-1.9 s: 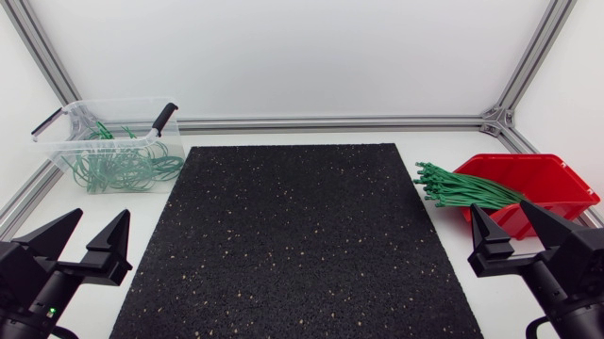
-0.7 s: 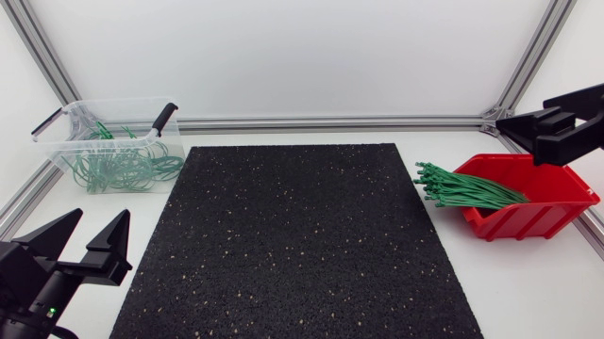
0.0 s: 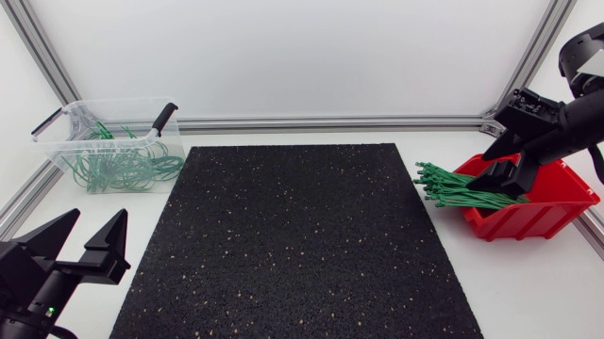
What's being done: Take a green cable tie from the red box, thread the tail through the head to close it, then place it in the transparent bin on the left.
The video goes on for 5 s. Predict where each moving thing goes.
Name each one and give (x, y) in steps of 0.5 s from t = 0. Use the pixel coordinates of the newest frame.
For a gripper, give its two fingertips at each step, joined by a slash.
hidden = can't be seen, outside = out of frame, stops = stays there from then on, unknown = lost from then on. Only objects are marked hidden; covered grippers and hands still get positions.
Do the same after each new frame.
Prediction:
green cable tie: (491, 203) (491, 203) (492, 205) (498, 210) (502, 212) (499, 212) (499, 212) (500, 212) (501, 213) (505, 212) (507, 207)
robot's right gripper: (470, 196)/(486, 166) (469, 235)/(469, 199) (461, 245)/(458, 208) (469, 260)/(465, 220) (474, 269)/(468, 226) (470, 265)/(464, 224) (474, 274)/(466, 233) (472, 262)/(467, 225) (473, 244)/(471, 225) (472, 234)/(472, 227) (478, 223)/(478, 223)

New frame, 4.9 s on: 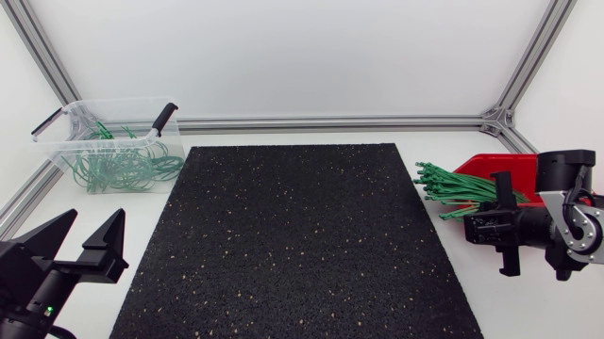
green cable tie: (508, 209) (507, 199) (484, 197) (425, 221) (372, 250) (343, 254) (326, 253) (319, 251) (315, 248) stops
robot's left gripper: (81, 206)/(131, 207) (83, 206)/(133, 207) (84, 206)/(134, 207) (102, 207)/(148, 213) (146, 185)/(176, 188) (227, 176)/(244, 180) (267, 167)/(276, 171) (302, 162)/(315, 163) (313, 165)/(321, 165) (319, 162)/(323, 161) (324, 164)/(328, 164)
robot's right gripper: (475, 225)/(475, 224) (491, 185)/(491, 184) (484, 159)/(484, 159) (395, 190)/(395, 190) (348, 206)/(348, 206) (329, 200)/(329, 200) (303, 200)/(303, 200) (301, 198)/(301, 198) (298, 198)/(298, 198) (302, 192)/(302, 192) (304, 187)/(304, 187)

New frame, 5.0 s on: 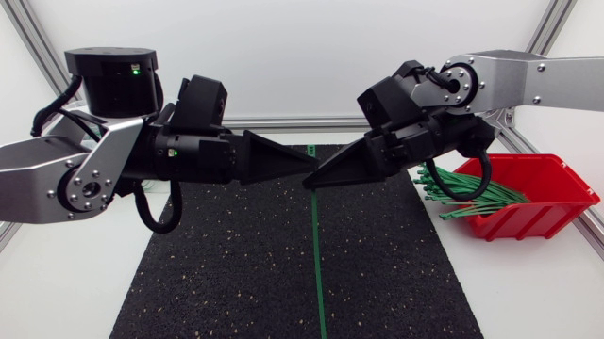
green cable tie: (316, 244) (318, 242) (319, 240) (318, 240) (315, 242) (307, 241) (282, 231) (274, 232) (266, 234) (262, 233) (264, 229)
robot's left gripper: (324, 164)/(328, 164) (325, 162)/(328, 161) (326, 161)/(327, 161) (326, 160)/(327, 159) (326, 160)/(327, 160) (326, 162)/(326, 162) (284, 137)/(284, 137) (269, 137)/(269, 137) (266, 140)/(266, 140) (265, 142)/(265, 142) (271, 136)/(271, 136)
robot's right gripper: (304, 187)/(304, 187) (306, 183)/(306, 183) (306, 183)/(306, 183) (303, 185)/(303, 185) (301, 187)/(301, 187) (298, 191)/(298, 191) (310, 202)/(308, 196) (343, 224)/(349, 203) (360, 229)/(365, 197) (359, 237)/(365, 199) (359, 224)/(363, 179)

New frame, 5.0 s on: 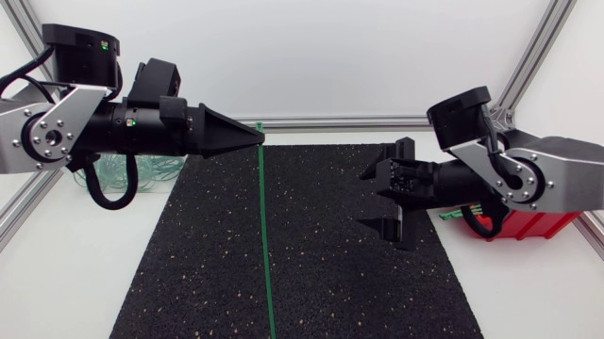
green cable tie: (264, 229) (263, 232) (260, 235) (259, 239) (260, 241) (260, 242) (260, 242) (262, 243) (270, 244) (273, 248) (269, 258)
robot's left gripper: (271, 136)/(271, 136) (274, 136)/(274, 136) (270, 142)/(270, 142) (270, 149)/(270, 149) (271, 153)/(271, 153) (271, 153)/(271, 153) (271, 154)/(271, 154) (272, 155)/(272, 155) (270, 149)/(270, 149) (268, 153)/(268, 152) (281, 171)/(281, 171)
robot's right gripper: (359, 224)/(363, 179) (342, 206)/(336, 161) (305, 247)/(282, 216) (287, 291)/(255, 272) (275, 297)/(241, 282) (268, 314)/(242, 304) (262, 318)/(254, 315) (259, 311)/(257, 310) (257, 305)/(257, 305) (266, 293)/(266, 293) (262, 308)/(262, 308)

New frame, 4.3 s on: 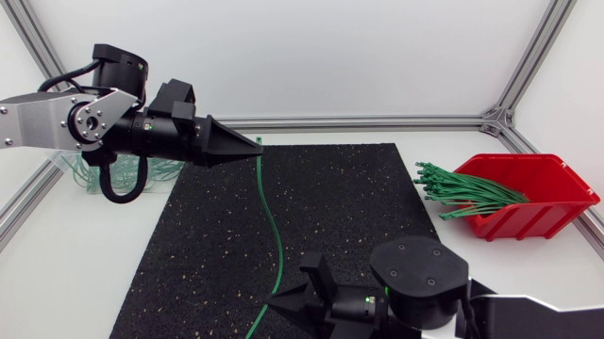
green cable tie: (275, 244) (270, 254) (266, 264) (269, 265) (278, 260) (286, 254) (295, 243) (296, 234) (299, 236) (302, 239) (310, 247)
robot's left gripper: (268, 148)/(268, 148) (275, 173)/(275, 173) (281, 171)/(281, 171) (288, 199)/(288, 199) (280, 200)/(280, 200) (287, 192)/(287, 192) (288, 178)/(288, 178) (286, 172)/(286, 172) (289, 174)/(289, 174) (292, 177)/(292, 177) (302, 187)/(302, 187)
robot's right gripper: (268, 298)/(268, 298) (263, 308)/(263, 308) outside (223, 332)/(223, 332) (220, 259)/(220, 259) (249, 221)/(249, 221) (267, 214)/(267, 214) (272, 207)/(272, 207) (275, 210)/(275, 210) (277, 206)/(277, 206) (280, 209)/(280, 209)

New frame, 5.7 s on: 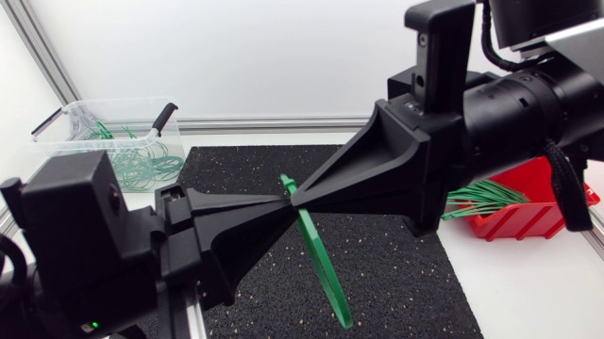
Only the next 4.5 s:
green cable tie: (317, 251) (311, 252) (307, 254) (303, 255) (302, 259) (302, 264) (302, 268) (224, 197) (125, 106) (98, 81)
robot's left gripper: (315, 205)/(315, 205) (302, 212)/(303, 212) (301, 217)/(301, 217) (303, 225)/(303, 226) (300, 221)/(300, 222) (299, 228)/(299, 229) (309, 252)/(309, 253) (245, 187)/(245, 188) (120, 83)/(121, 83) (89, 67)/(92, 67)
robot's right gripper: (288, 202)/(288, 202) (303, 163)/(312, 192) (282, 162)/(291, 186) (273, 173)/(281, 192) (268, 200)/(276, 214) (273, 208)/(273, 210) (277, 206)/(277, 207) (291, 220)/(311, 221) (317, 220)/(347, 210) (332, 228)/(364, 211)

